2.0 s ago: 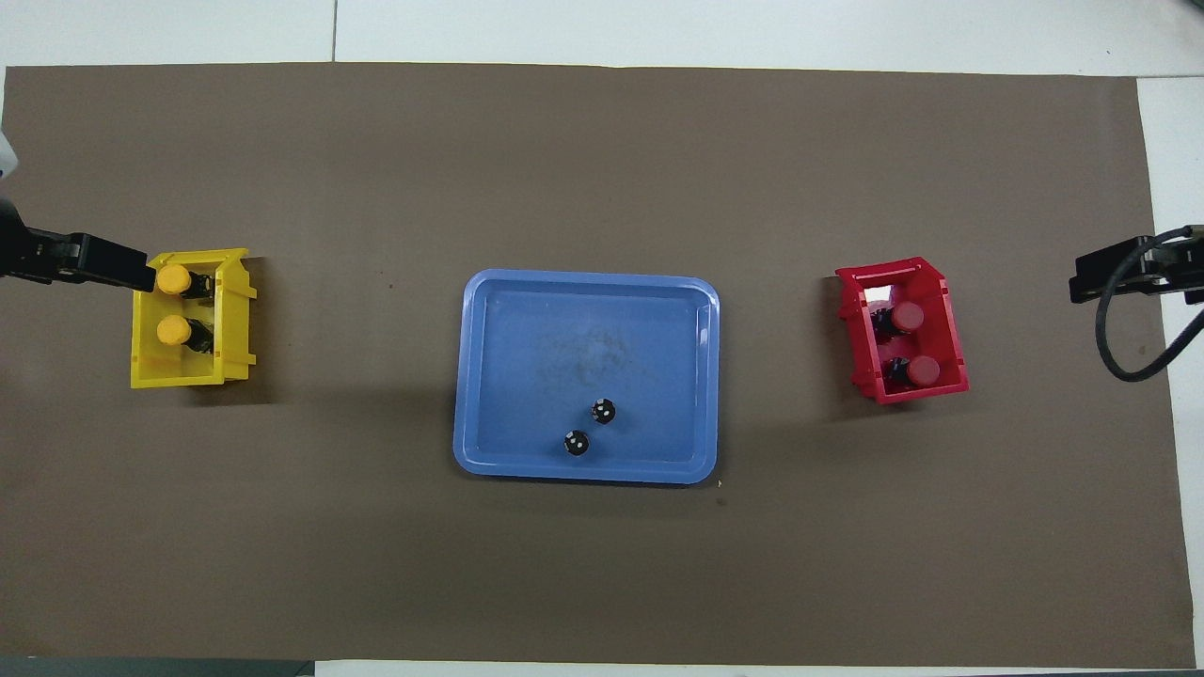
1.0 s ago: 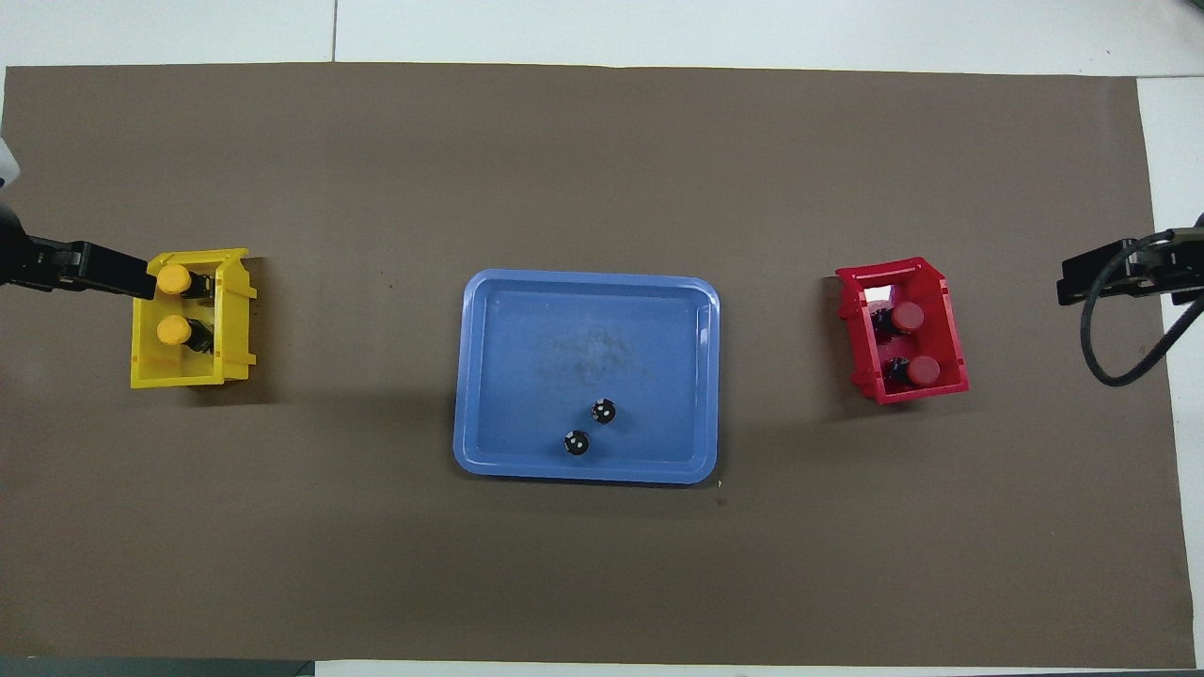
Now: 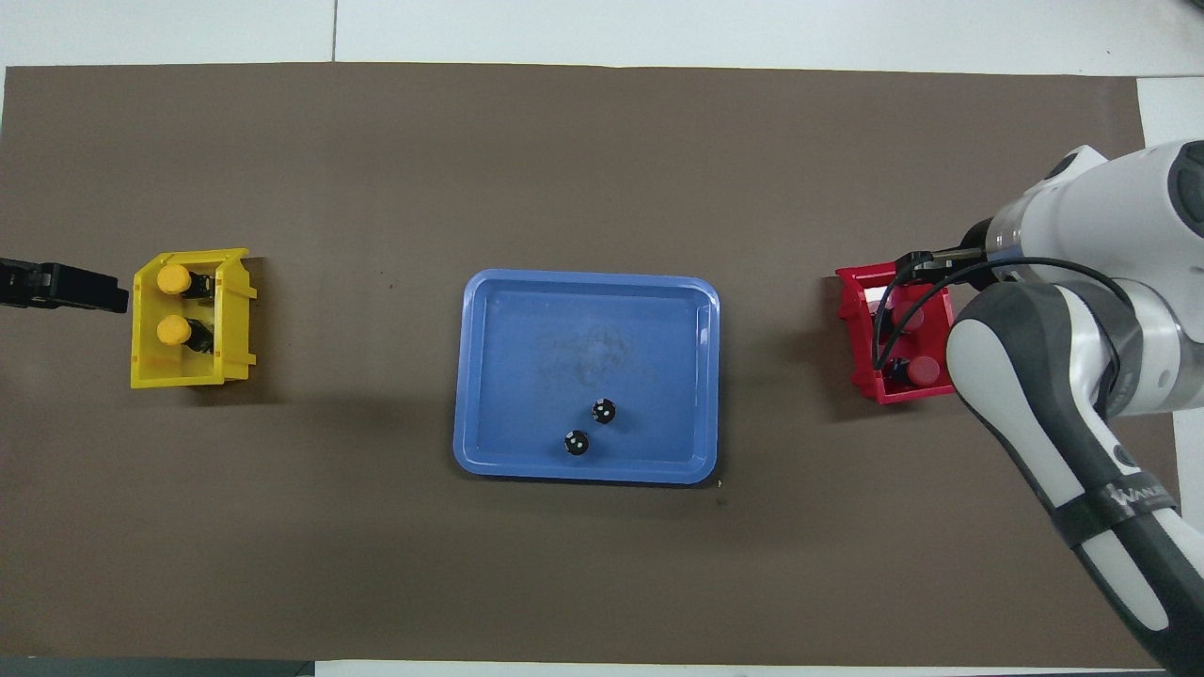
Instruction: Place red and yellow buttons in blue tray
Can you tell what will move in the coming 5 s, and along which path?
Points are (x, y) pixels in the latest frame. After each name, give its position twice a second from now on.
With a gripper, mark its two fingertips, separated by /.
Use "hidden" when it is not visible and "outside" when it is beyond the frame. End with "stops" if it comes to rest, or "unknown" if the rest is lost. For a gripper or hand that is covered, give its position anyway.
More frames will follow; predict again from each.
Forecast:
red button: (901, 320) (901, 320) (901, 320) (901, 320) (901, 320) (906, 294) (780, 285) hidden hidden (623, 340) (623, 340)
yellow button: (183, 282) (183, 282) (183, 282) (183, 282) (183, 282) (183, 282) (183, 282) (181, 281) (146, 264) (184, 251) (374, 280)
robot's left gripper: (115, 300)/(22, 296) (134, 300)/(45, 296) (172, 297)/(91, 294) (195, 278)/(120, 276) (206, 271)/(137, 270) (188, 273)/(136, 273) (196, 272)/(146, 273) (190, 274)/(160, 275) (153, 254)/(121, 254) (196, 237)/(162, 237) (460, 277)/(428, 278)
robot's right gripper: (955, 274)/(905, 277) (939, 300)/(893, 302) (936, 310)/(890, 312) (928, 314)/(885, 316) (919, 313)/(887, 315) (930, 289)/(898, 291) (783, 269)/(749, 265) (646, 328)/(614, 323) (643, 336)/(603, 331) (787, 283)/(724, 278) (966, 307)/(903, 309)

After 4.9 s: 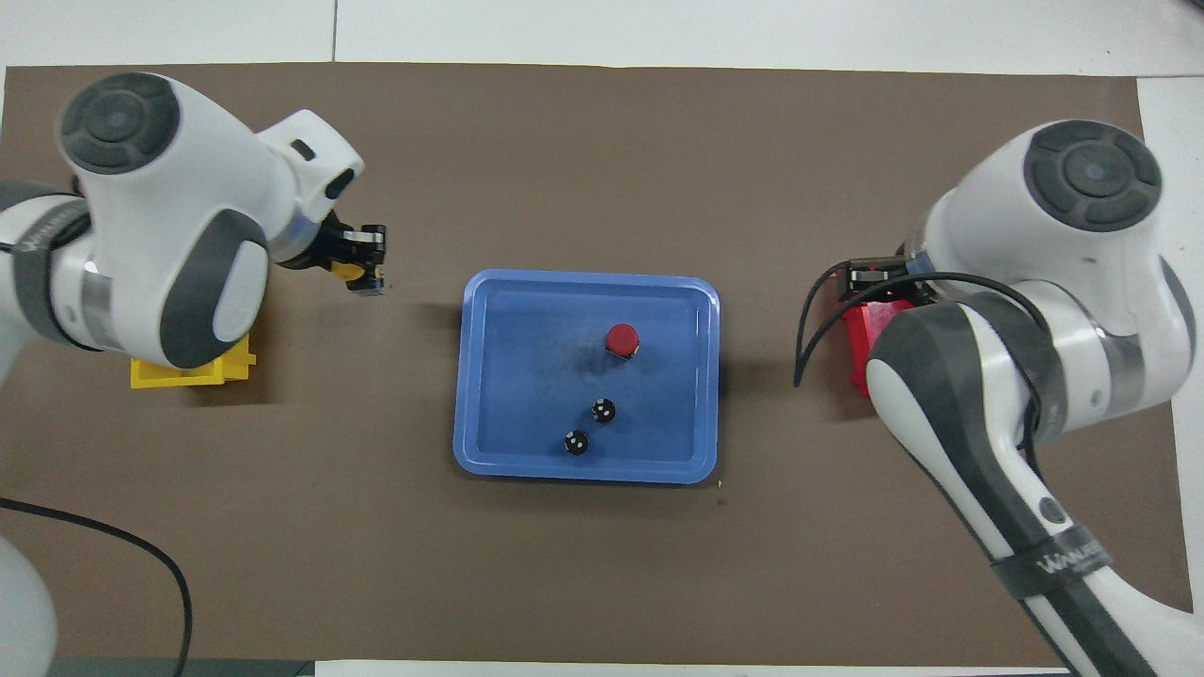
red button: hidden (914, 370) (914, 370) (914, 370) (914, 370) (914, 370) (919, 367) (869, 348) (698, 317) (682, 349) (683, 357)
yellow button: (356, 275) (523, 323) (551, 335) stops
robot's left gripper: (441, 273)/(408, 274) (540, 310)/(509, 310) (561, 319)/(529, 319) (535, 314)/(462, 318) (320, 284)/(234, 291) (167, 283)/(85, 283) (173, 300)/(120, 301) (184, 306)/(135, 313) (204, 311)/(157, 319) (206, 318)/(159, 326) (191, 313)/(162, 317)
robot's right gripper: (959, 306)/(894, 307) (961, 340)/(912, 342) (952, 351)/(907, 353) (944, 360)/(900, 364) (948, 360)/(904, 366) (945, 364)/(907, 369) (941, 363)/(910, 367) (964, 317)/(928, 321) (737, 309)/(702, 304) (710, 345)/(678, 340) (706, 357)/(675, 354)

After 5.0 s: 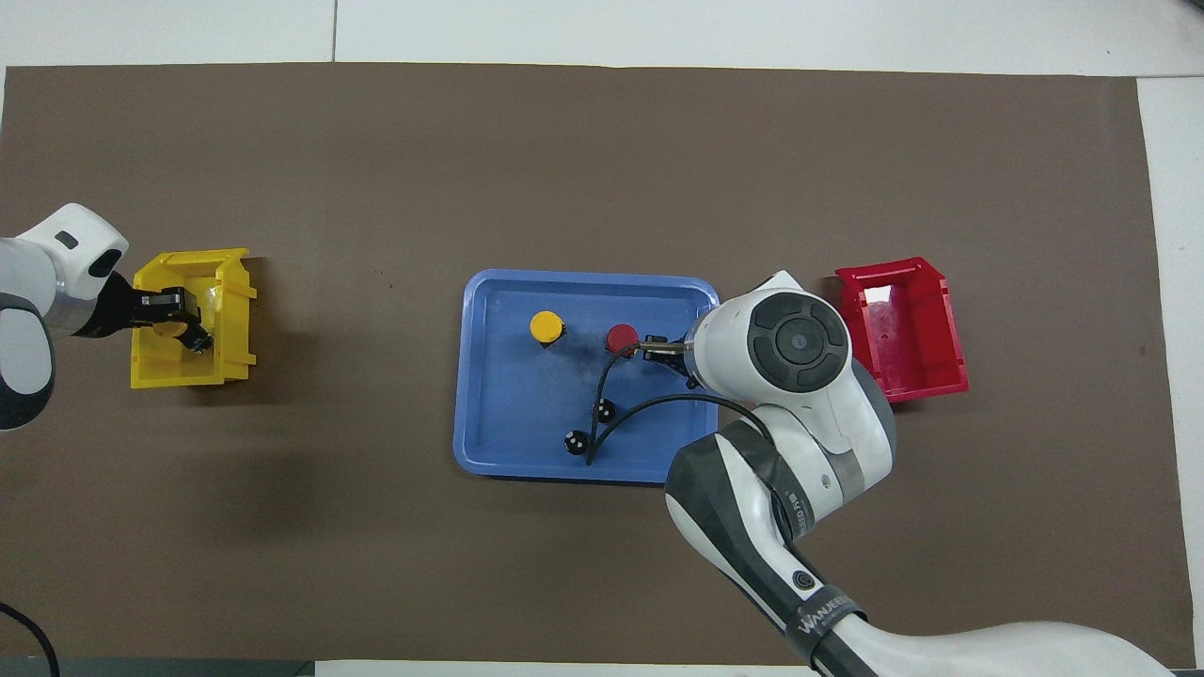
yellow button: (179, 331) (208, 308) (437, 316) (506, 325) (508, 325) (505, 327) stops
robot's left gripper: (190, 311)/(160, 316) (220, 276)/(188, 283) (469, 286)/(439, 296) (520, 300)/(492, 309) (517, 300)/(489, 309) (515, 302)/(488, 310) (508, 306)/(480, 315) (523, 307)/(459, 325) (452, 314)/(374, 332) (246, 283)/(158, 287) (116, 275)/(22, 275)
robot's right gripper: (706, 357)/(675, 354) (742, 341)/(675, 331) (950, 281)/(861, 253) (1178, 299)/(1066, 280) outside/(1131, 295) outside/(1128, 306) outside/(1128, 304) outside/(1126, 300) outside/(1125, 300) outside/(1113, 299) outside/(1109, 299)

